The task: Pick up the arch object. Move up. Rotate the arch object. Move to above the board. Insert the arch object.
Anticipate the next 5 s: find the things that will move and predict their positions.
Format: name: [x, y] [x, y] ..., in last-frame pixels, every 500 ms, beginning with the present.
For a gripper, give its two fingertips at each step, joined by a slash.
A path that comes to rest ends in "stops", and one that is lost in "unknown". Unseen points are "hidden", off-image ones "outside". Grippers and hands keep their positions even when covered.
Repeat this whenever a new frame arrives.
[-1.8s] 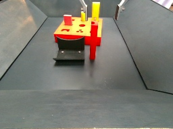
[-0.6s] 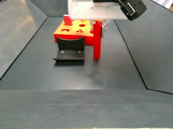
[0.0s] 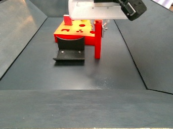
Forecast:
red arch peg: [98, 40] [98, 40] [101, 29] [108, 14] [112, 8] [111, 16] [109, 28] [108, 37] stops
gripper: [94, 37]/[103, 36] [94, 37]/[103, 37] [94, 24]/[105, 24] [105, 8]/[116, 8] outside [107, 12]/[117, 12] [105, 28]/[114, 27] [98, 31]/[118, 31] [99, 16]/[122, 16] [100, 11]/[124, 13] [101, 10]/[124, 15]

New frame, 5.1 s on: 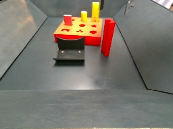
red arch peg: [108, 37] [108, 37] [108, 37] [108, 37] [108, 37] [108, 37] [113, 23] [117, 9] [121, 2] hidden hidden
gripper: [102, 9]/[124, 15] [104, 9]/[121, 16] [107, 8]/[118, 16] [110, 9]/[115, 17] [108, 22]/[113, 31] [108, 29]/[110, 34] [113, 15]/[116, 19] outside outside outside outside

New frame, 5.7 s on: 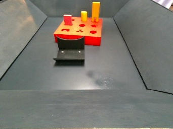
red arch peg: hidden hidden hidden hidden [85, 0] [77, 0] [70, 1] [65, 3] [61, 8] [63, 13] [63, 18]
gripper: outside outside outside outside outside outside outside outside [57, 3]/[64, 4] [59, 7]/[66, 8] [60, 11]/[66, 12]

